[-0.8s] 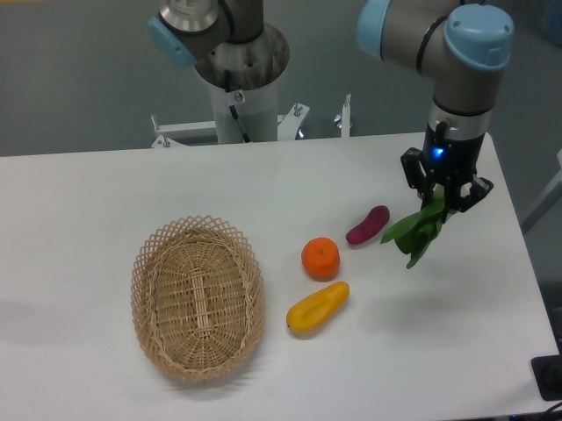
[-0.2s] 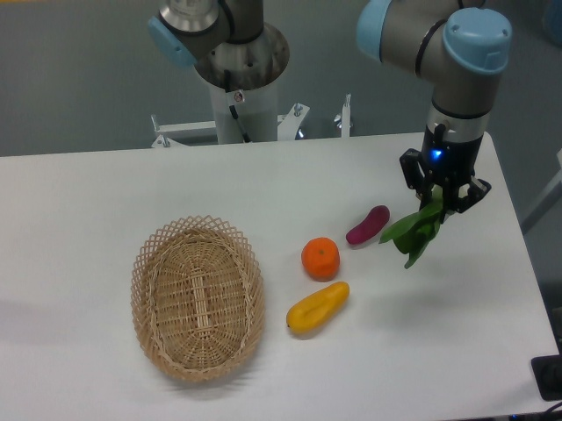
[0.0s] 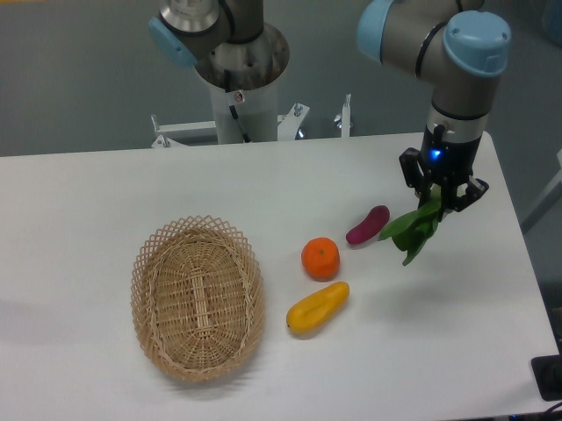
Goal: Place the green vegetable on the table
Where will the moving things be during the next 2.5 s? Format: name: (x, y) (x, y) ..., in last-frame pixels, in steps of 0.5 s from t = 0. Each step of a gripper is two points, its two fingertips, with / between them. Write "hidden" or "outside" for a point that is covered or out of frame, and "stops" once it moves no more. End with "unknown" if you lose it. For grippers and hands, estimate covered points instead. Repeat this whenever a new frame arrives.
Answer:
green leafy bok choy: (416, 225) (413, 215) (420, 228) (422, 236) stops
gripper: (442, 218)/(422, 208) (437, 207)/(421, 195) (445, 225)/(430, 214) (453, 229)/(422, 204) (468, 216)/(428, 192) (511, 185)/(463, 163)

